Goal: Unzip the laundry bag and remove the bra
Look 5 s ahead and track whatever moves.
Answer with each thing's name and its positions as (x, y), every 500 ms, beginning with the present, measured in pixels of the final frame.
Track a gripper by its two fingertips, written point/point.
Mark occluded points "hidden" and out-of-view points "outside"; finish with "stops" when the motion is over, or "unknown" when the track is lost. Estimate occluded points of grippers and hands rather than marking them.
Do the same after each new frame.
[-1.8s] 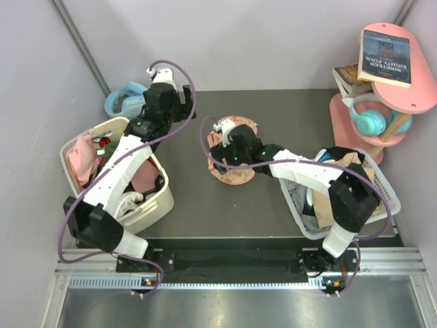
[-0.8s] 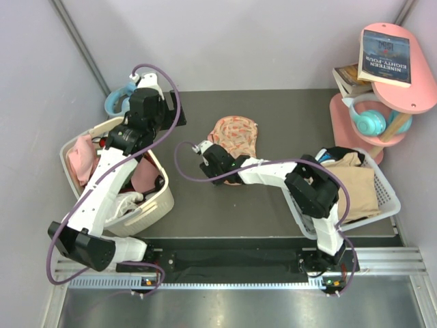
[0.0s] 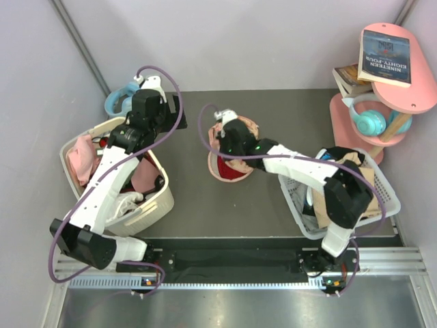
peach patterned laundry bag: (234, 148) (237, 146) (244, 146) (249, 146) (253, 147) stops
red bra: (234, 150) (234, 149) (234, 149) (234, 149) (234, 149) (234, 149) (234, 149) (236, 148) (238, 145) (222, 119) (159, 112)
robot's left gripper: (158, 120)/(184, 116) (165, 122)/(189, 119) (168, 123)/(193, 121) (170, 124)/(194, 122) (174, 117)/(197, 115) (205, 132)/(224, 133) (218, 162)/(236, 162) (224, 163)/(238, 163) (232, 160)/(232, 160) (222, 113)/(222, 113) (153, 95)/(153, 95)
robot's right gripper: (221, 151)/(221, 151) (261, 140)/(261, 140) (281, 144)/(281, 144) (292, 153)/(292, 153) (294, 148)/(305, 154) (287, 135)/(305, 143) (279, 136)/(299, 143) (280, 141)/(299, 147) stops

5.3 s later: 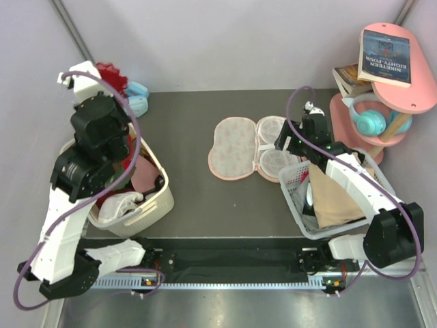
peach patterned laundry bag: (255, 149) (255, 149) (255, 149) (255, 149) (255, 149) (255, 149) (251, 150) (244, 152) (241, 151) (248, 150) (253, 149)
red bra: (114, 113) (122, 151) (131, 178) (130, 189) stops
robot's left gripper: (109, 101)/(109, 101) (107, 133)/(114, 130) (92, 151)/(120, 134) (103, 142)/(133, 129) (139, 123)/(162, 112) (144, 122)/(167, 111) stops
robot's right gripper: (277, 143)/(296, 148) (275, 139)/(295, 145) (275, 139)/(294, 145) (268, 142)/(287, 145) (212, 168)/(226, 160) (206, 178)/(215, 172) (208, 174)/(209, 173) (196, 171)/(196, 171) (192, 155)/(192, 155) (244, 144)/(244, 144) (264, 159)/(264, 159)

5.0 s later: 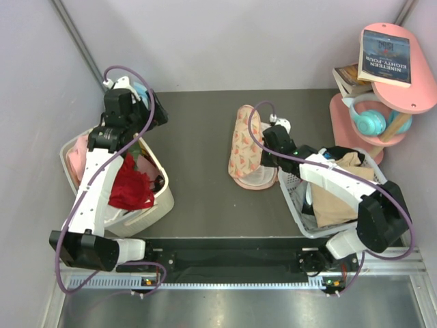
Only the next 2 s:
robot's left gripper: (143, 123)/(166, 113) (145, 128)/(167, 118) (144, 129)/(167, 120) (143, 126)/(166, 118) (135, 115)/(159, 108)
robot's right gripper: (264, 159)/(264, 159) (276, 164)/(276, 164) (267, 162)/(289, 164) (271, 145)/(296, 149) (286, 128)/(312, 132)

